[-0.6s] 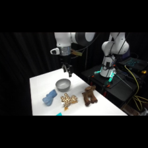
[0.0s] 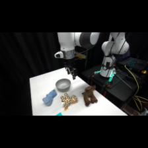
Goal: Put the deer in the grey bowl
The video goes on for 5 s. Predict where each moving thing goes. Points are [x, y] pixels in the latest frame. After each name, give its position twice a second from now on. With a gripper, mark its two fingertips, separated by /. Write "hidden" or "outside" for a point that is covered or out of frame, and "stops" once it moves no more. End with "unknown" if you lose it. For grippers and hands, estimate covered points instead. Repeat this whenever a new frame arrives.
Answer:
brown plush deer: [90, 95] [90, 95] [90, 95] [90, 95] [89, 95] [86, 88] [80, 81] [70, 74] [64, 75] [63, 79] [64, 81]
gripper: [69, 74]/[74, 79] [78, 80]/[83, 85] [81, 86]/[87, 92] [85, 91]/[91, 96] [87, 95]/[89, 97] [87, 91]/[88, 92] [79, 79]/[80, 80] [68, 72]/[69, 73] [63, 76]/[64, 77] [61, 76]/[62, 77] [60, 71]/[61, 76]

